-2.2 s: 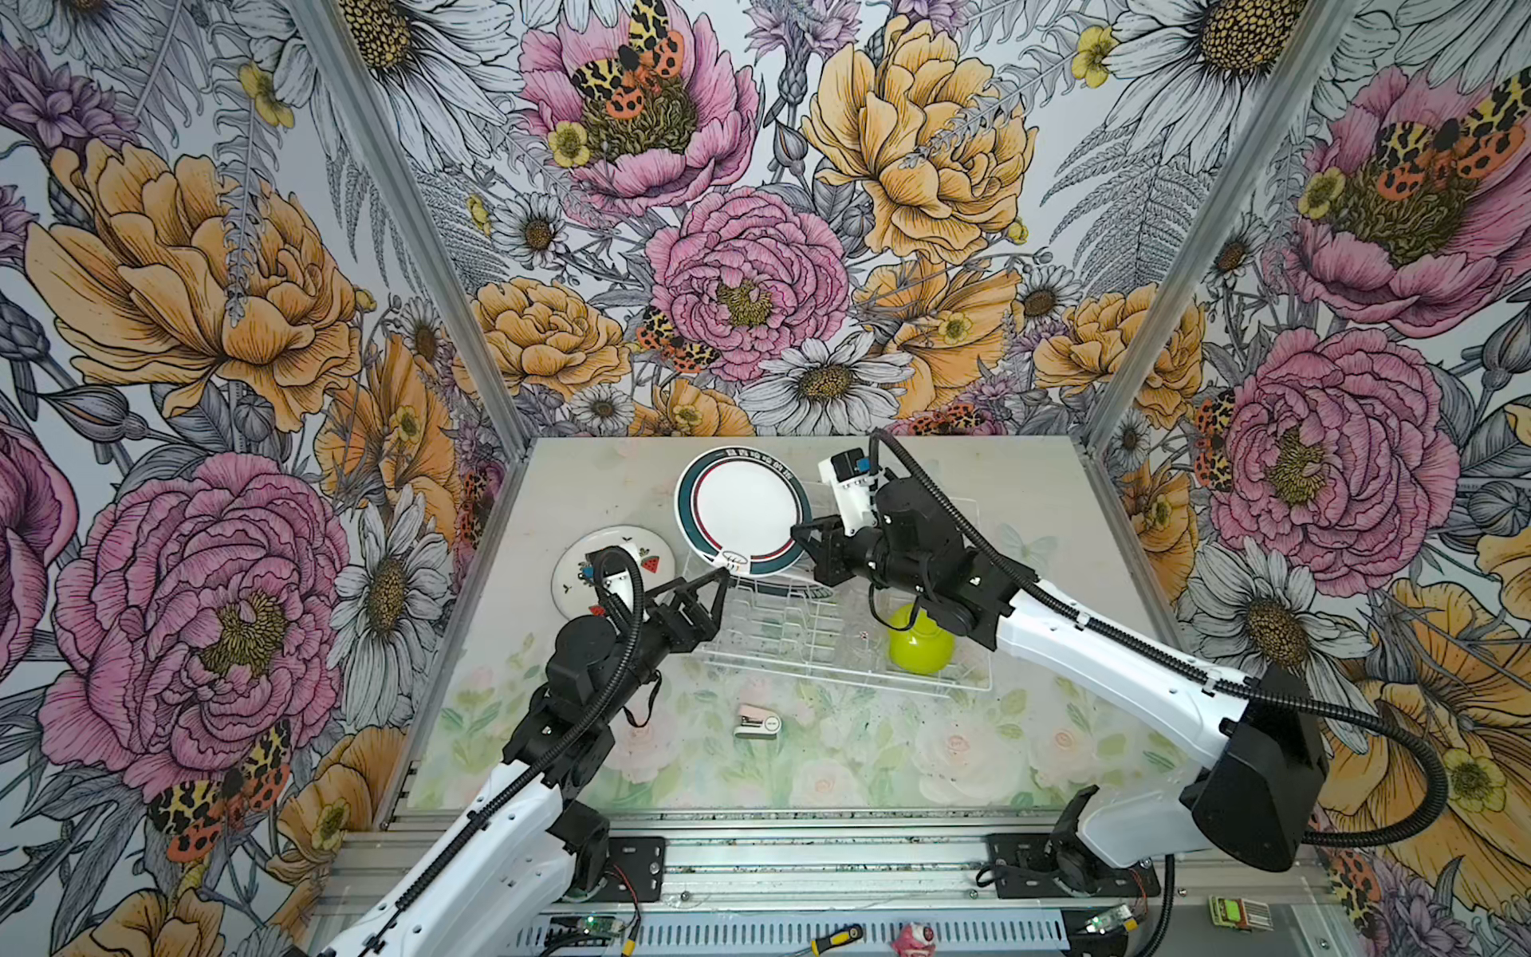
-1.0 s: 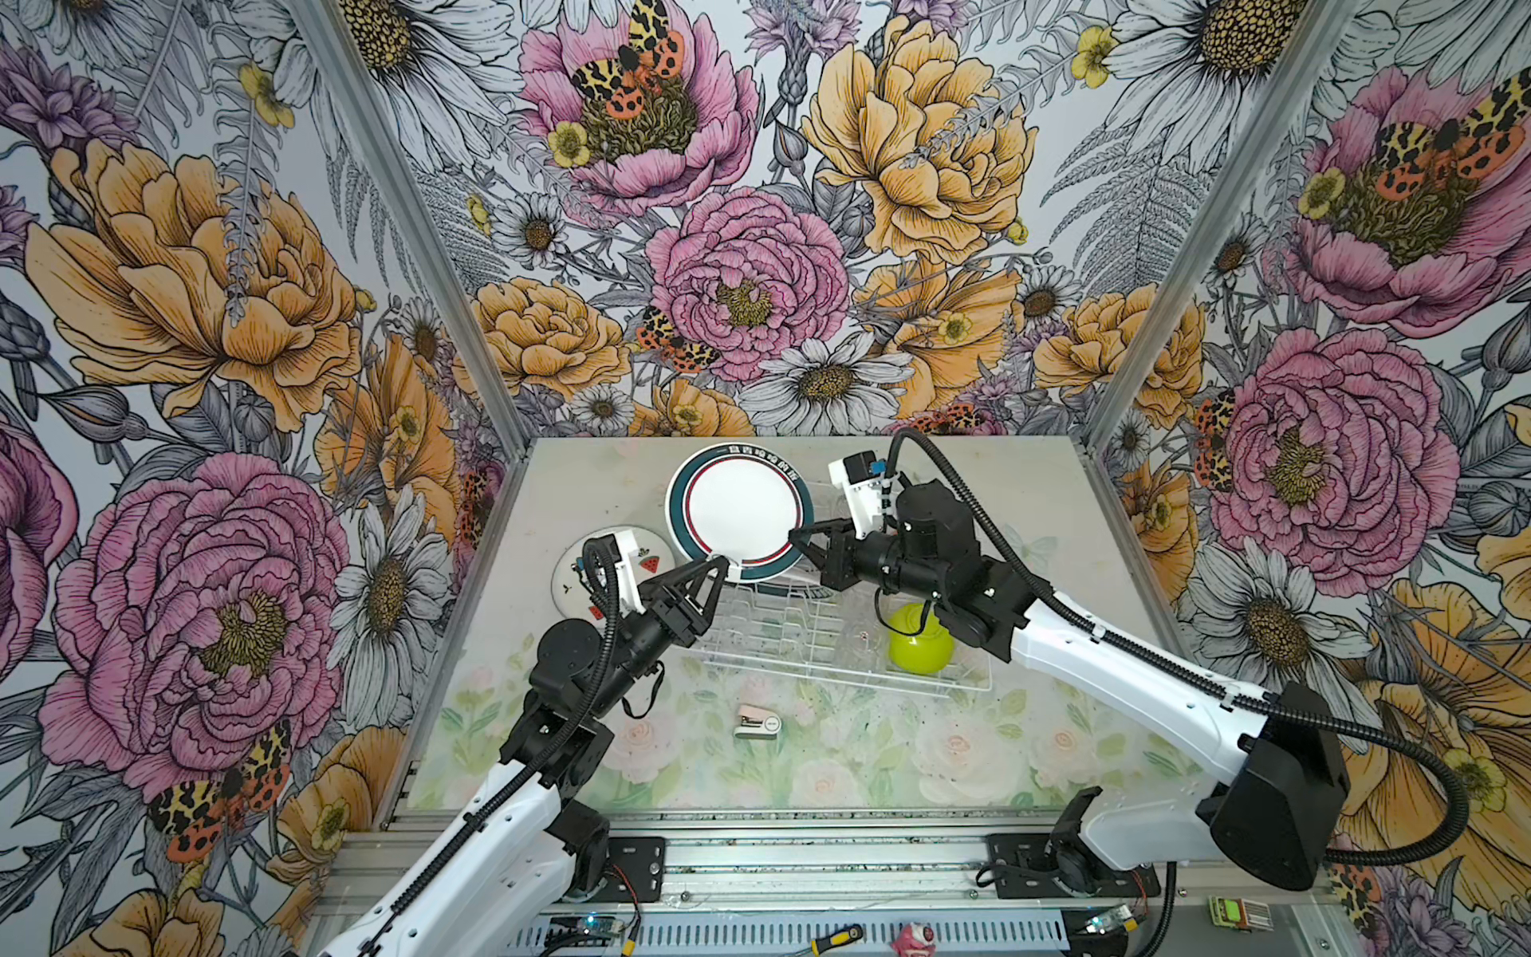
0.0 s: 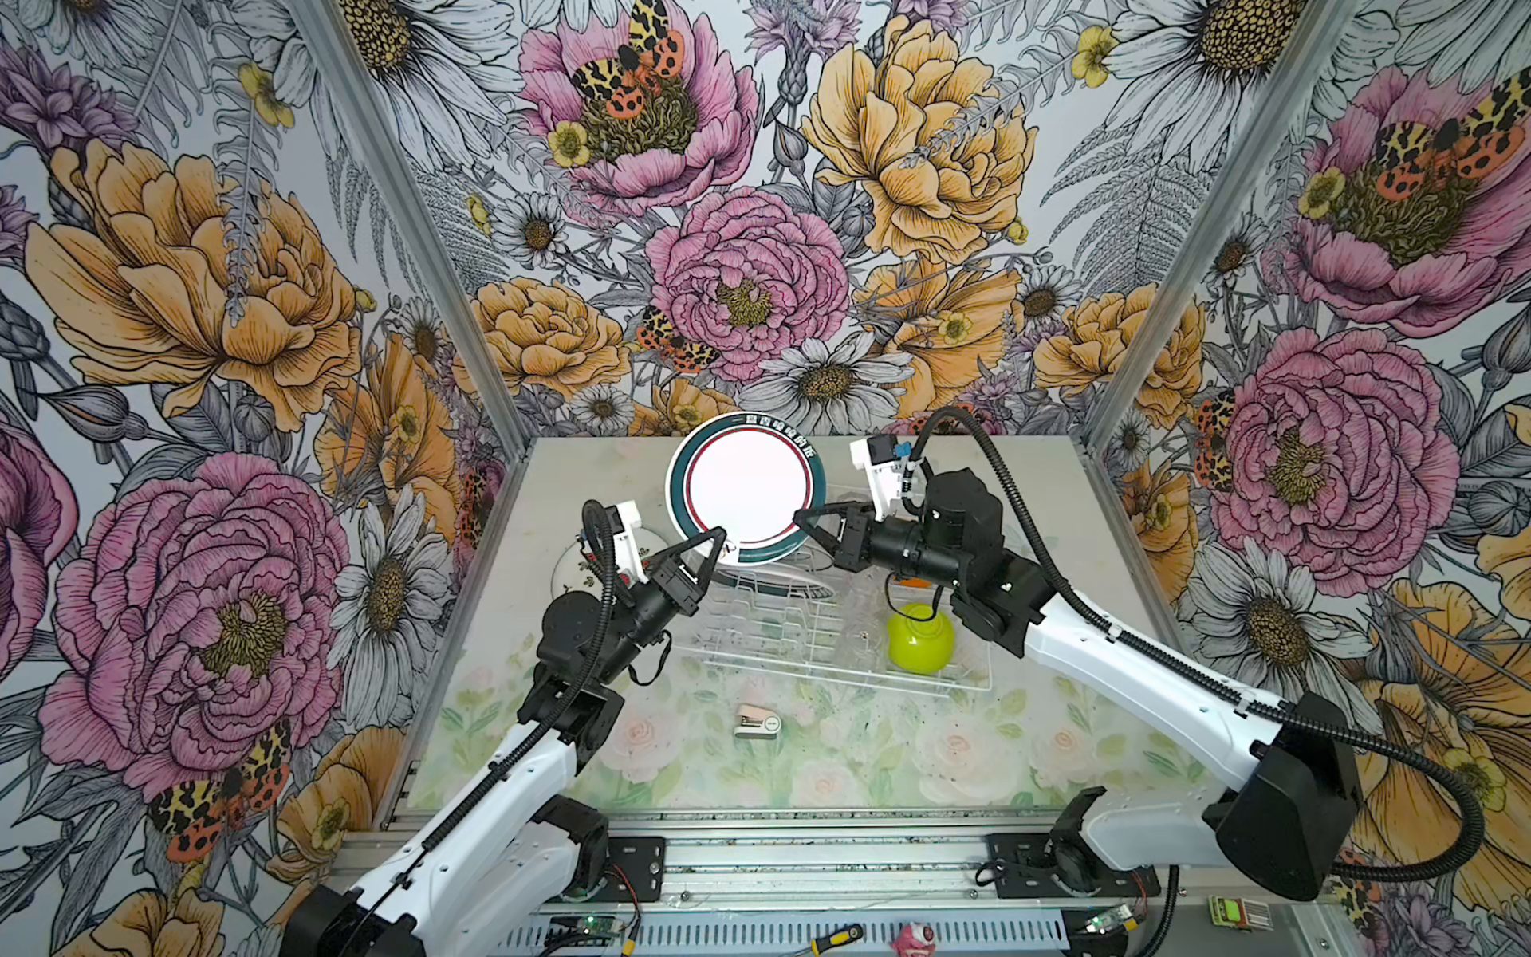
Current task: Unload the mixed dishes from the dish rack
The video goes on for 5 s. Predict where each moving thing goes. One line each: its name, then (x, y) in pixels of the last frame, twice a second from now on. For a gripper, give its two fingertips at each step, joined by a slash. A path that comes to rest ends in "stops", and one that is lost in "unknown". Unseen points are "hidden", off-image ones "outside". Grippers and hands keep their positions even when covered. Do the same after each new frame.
white plate with teal and red rim: (746, 488) (742, 493) (734, 495) (716, 490) (618, 480) (595, 530) (616, 556) (617, 571) stops
left gripper: (722, 529)/(718, 548) (718, 534)/(713, 550) (711, 533)/(706, 550) (695, 528)/(690, 545) (606, 520)/(608, 539) (587, 564)/(585, 578) (605, 583)/(599, 596) (610, 585)/(601, 604) (615, 572)/(595, 620) (616, 571)/(600, 621) (636, 568)/(650, 600)
right gripper: (794, 514)/(801, 524) (785, 519)/(792, 529) (784, 528)/(797, 546) (789, 534)/(806, 561) (817, 549)/(844, 582) (840, 558)/(866, 596) (847, 569)/(872, 607) (851, 575)/(875, 615) (852, 580)/(879, 620) (855, 586)/(882, 626) (843, 598)/(872, 637)

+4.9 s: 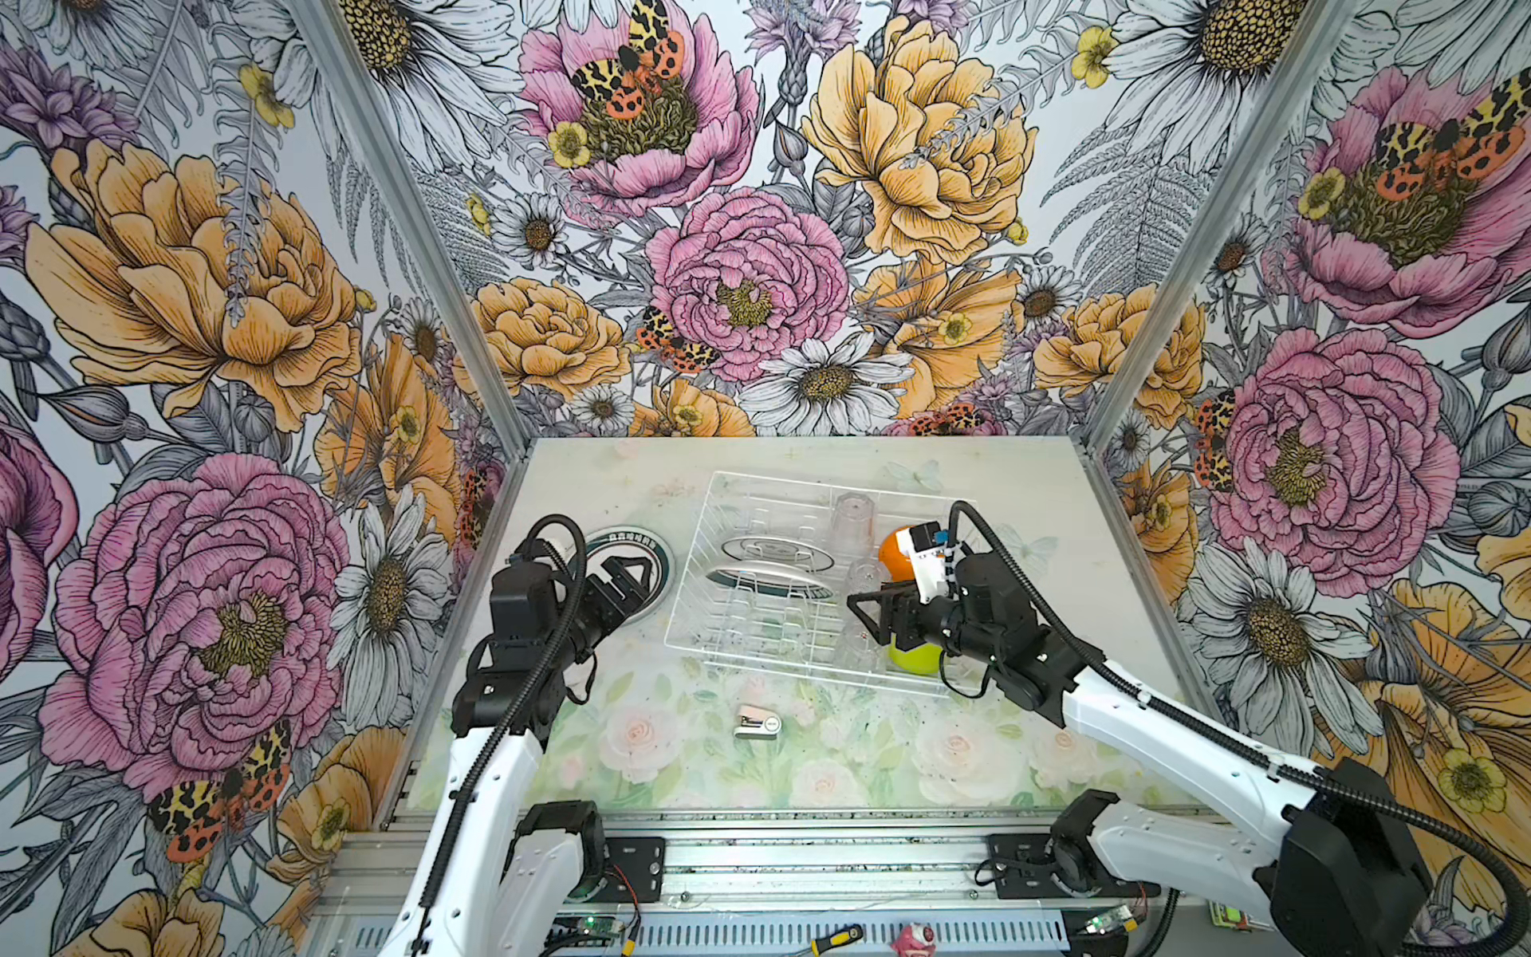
teal-rimmed plate with white label: (768, 581) (768, 581) (768, 581) (768, 581) (768, 581) (768, 581) (768, 579) (768, 565) (768, 551) (771, 533) (793, 496)
left gripper: (627, 567)/(643, 598) (694, 577)/(694, 614) (731, 567)/(723, 609) (738, 550)/(729, 590) stops
right gripper: (847, 598)/(876, 636) (817, 598)/(846, 638) (799, 593)/(826, 632) (789, 585)/(814, 623) (783, 576)/(807, 616) (782, 578)/(803, 617) (781, 585)/(802, 613) (790, 579)/(808, 602) (799, 573)/(813, 591) (812, 560)/(823, 575) (846, 513)/(853, 534)

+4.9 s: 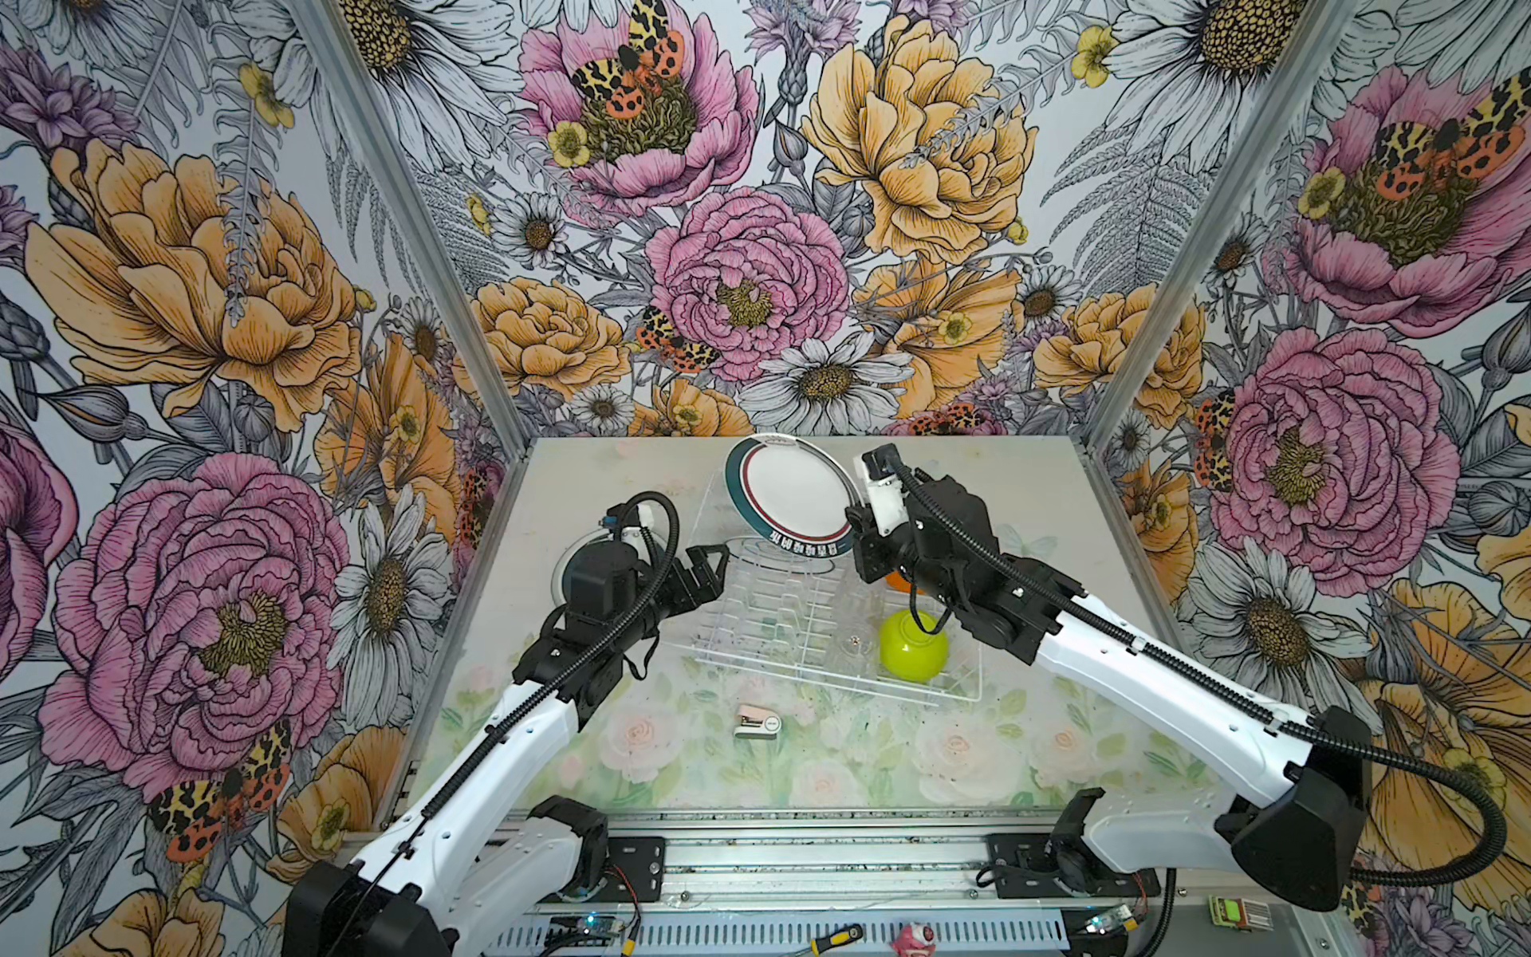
teal-rimmed plate with white label: (794, 495) (785, 500) (782, 501) (782, 495) (778, 486) (773, 480) (755, 485) (737, 490) (676, 503) (630, 527) (595, 548)
left gripper: (727, 545)/(720, 589) (745, 540)/(735, 578) (760, 537)/(748, 570) (764, 534)/(753, 560) (760, 523)/(750, 546) (750, 521)/(741, 542) (730, 525)/(722, 545) (711, 529)/(703, 548) (656, 544)/(651, 559) (616, 565)/(610, 578) (585, 582)/(578, 596)
right gripper: (847, 512)/(854, 534) (838, 519)/(845, 535) (833, 523)/(841, 535) (831, 520)/(838, 531) (826, 512)/(834, 523) (829, 510)/(841, 527) (832, 524)/(850, 552) (835, 538)/(859, 577) (847, 555)/(872, 595) (859, 571)/(885, 614) (868, 583)/(894, 628)

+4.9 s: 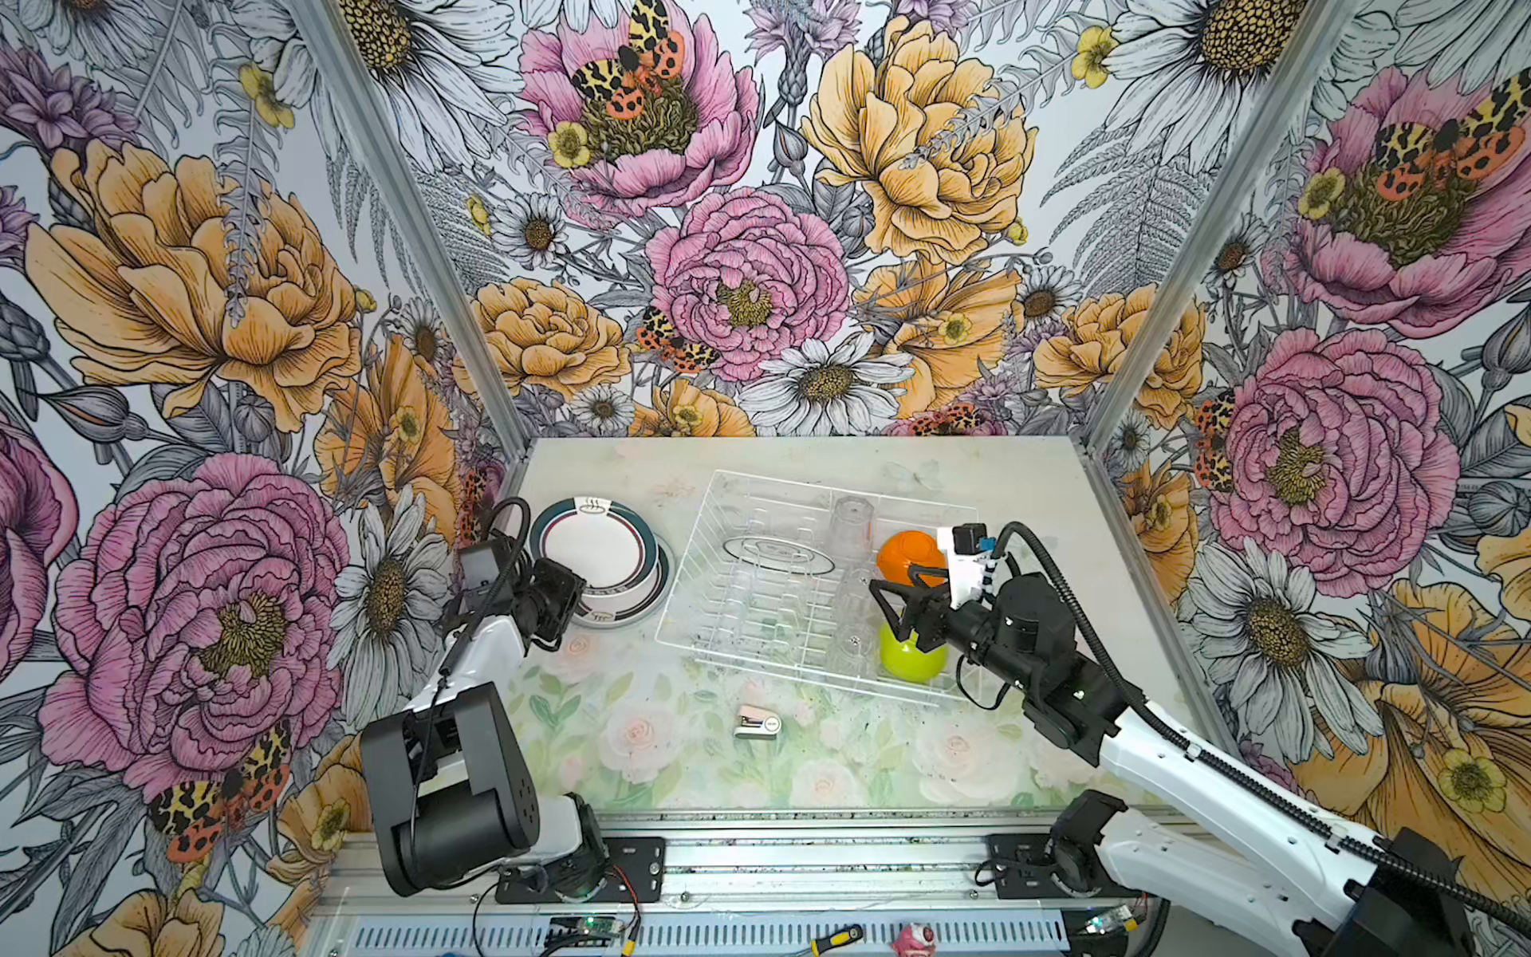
teal-rimmed plate with white label: (593, 545) (601, 559) (608, 570) stops
left gripper: (584, 581)/(577, 593) (593, 583)/(583, 605) (601, 579)/(589, 611) (606, 555)/(592, 590) (616, 547)/(621, 581) (643, 551)/(650, 589) (669, 560)/(663, 602) stops
right gripper: (868, 584)/(895, 629) (867, 580)/(893, 625) (866, 577)/(892, 622) (864, 578)/(891, 624) (845, 566)/(871, 607) (815, 552)/(842, 590) (791, 539)/(814, 575) (777, 545)/(797, 581) stops

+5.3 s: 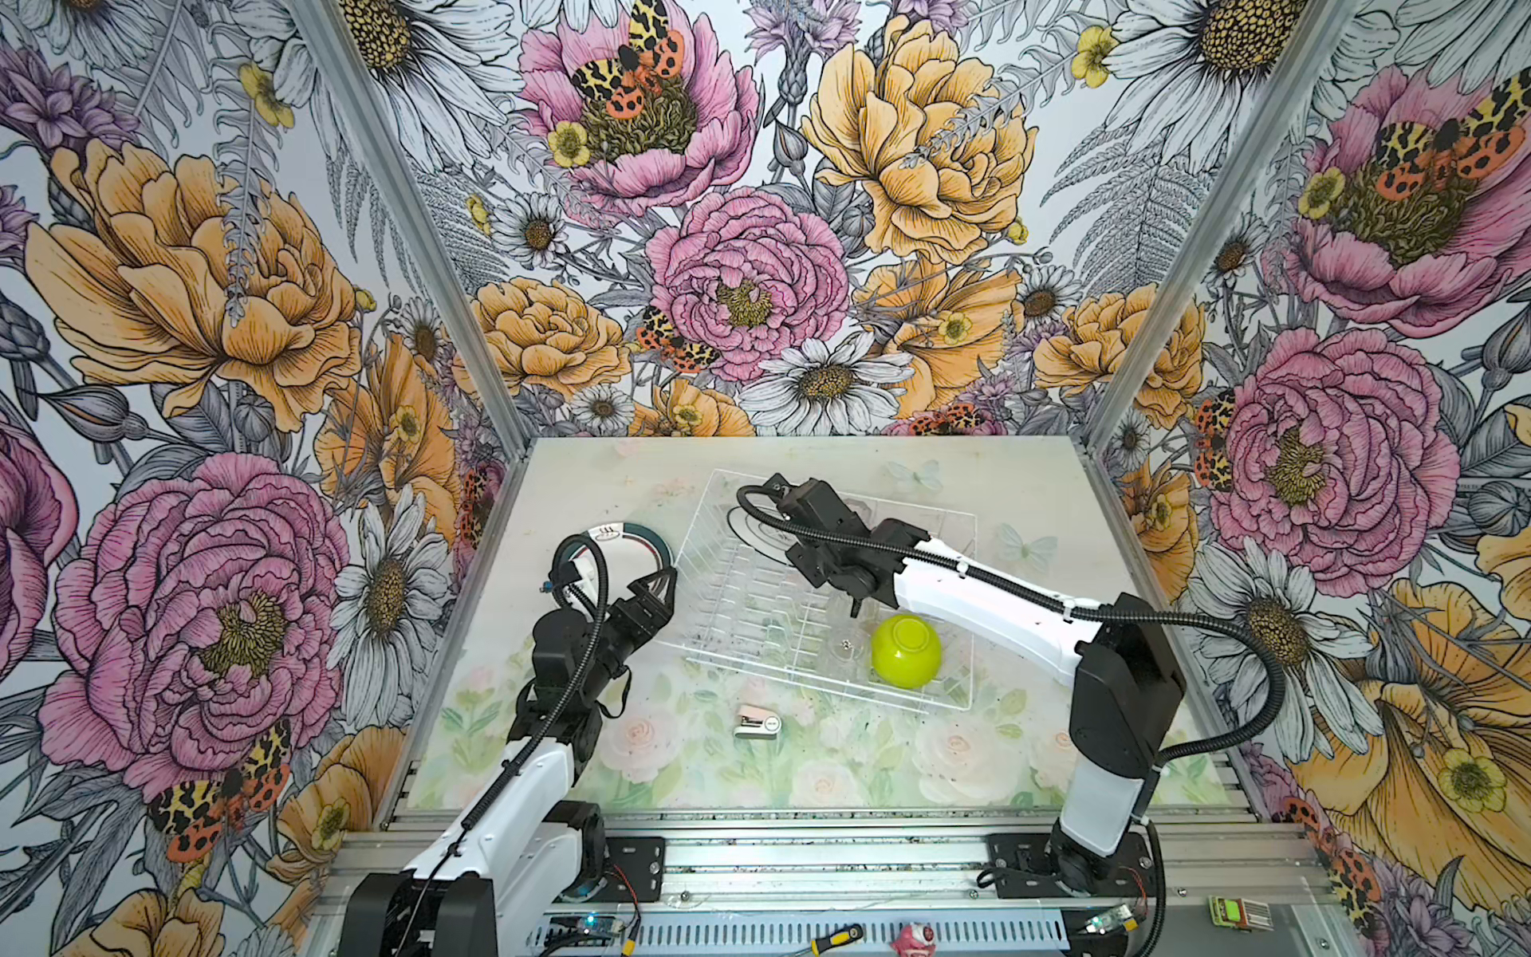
white plate with black characters: (777, 541) (758, 505) (732, 524) (716, 538) (705, 550) (696, 562) stops
right gripper: (787, 553)/(801, 569) (794, 526)/(804, 543) (782, 531)/(790, 546) (768, 543)/(778, 556) (758, 553)/(767, 563) (748, 561)/(758, 570) (746, 555)/(755, 565) (744, 549)/(753, 559) stops

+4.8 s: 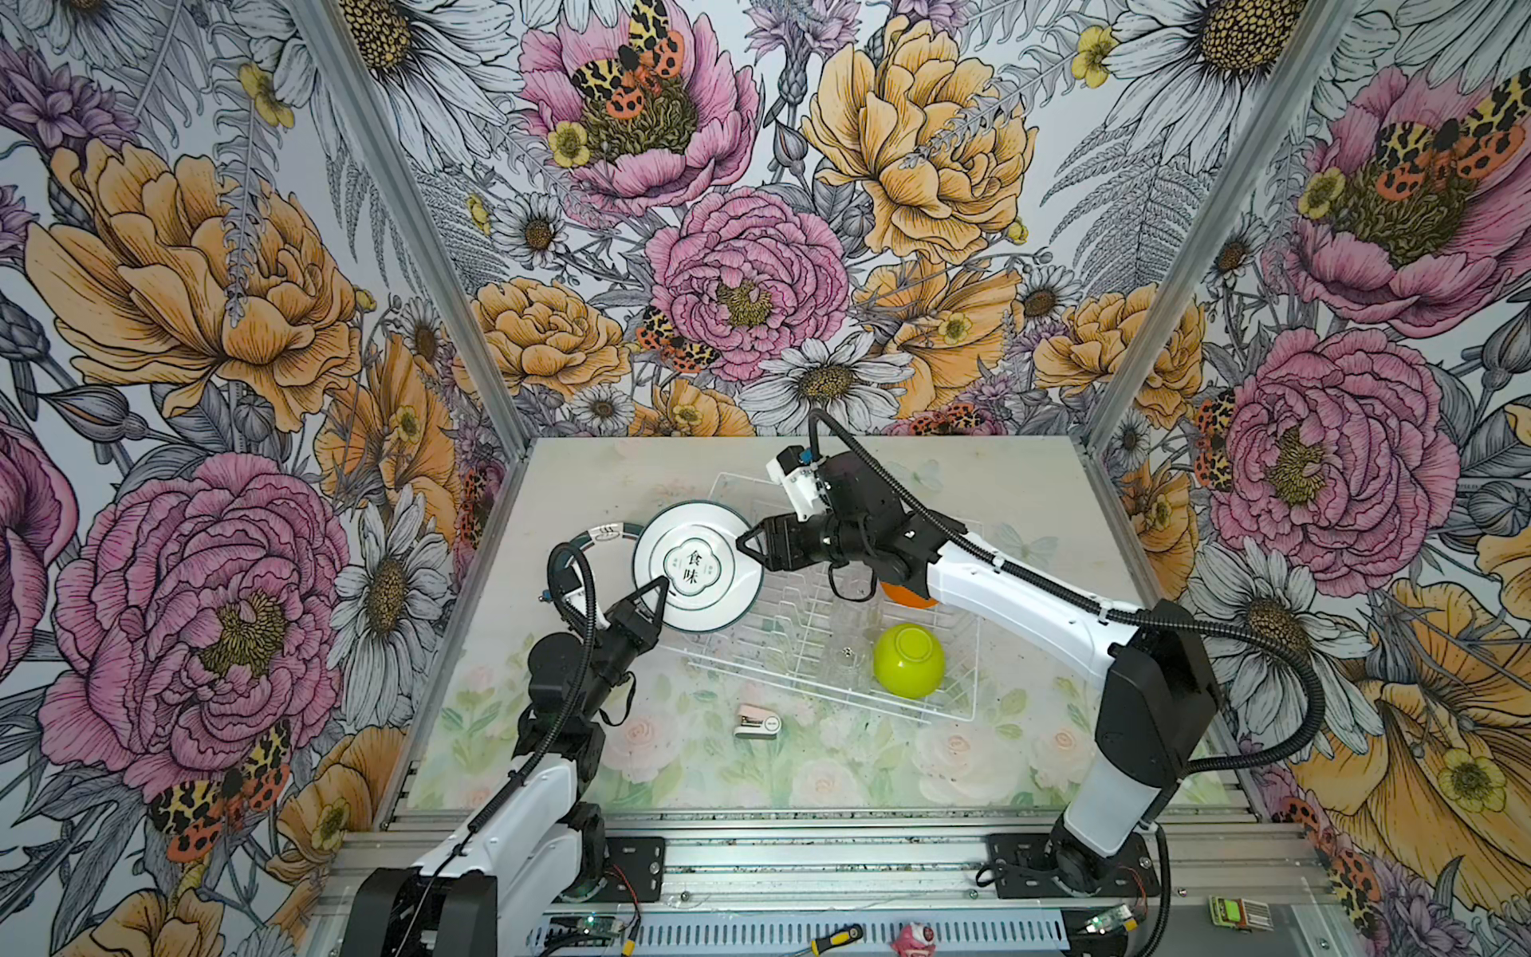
white plate with black characters: (698, 567) (688, 564) (657, 560) (615, 559) (603, 562) (610, 564) stops
left gripper: (665, 577)/(660, 596) (656, 577)/(654, 596) (628, 579)/(631, 596) (591, 583)/(599, 596) (585, 586)/(594, 598) (601, 580)/(601, 594) (613, 573)/(605, 593) (620, 570)/(605, 599) (632, 564)/(605, 601) (640, 562)/(607, 599) (646, 566)/(610, 603)
right gripper: (737, 541)/(754, 560) (738, 548)/(759, 569) (741, 554)/(767, 577) (753, 559)/(782, 586) (775, 570)/(804, 598) (793, 572)/(822, 602) (802, 568)/(831, 601) (804, 567)/(832, 601) (815, 563)/(844, 599) (832, 560)/(860, 596) (837, 560)/(865, 596)

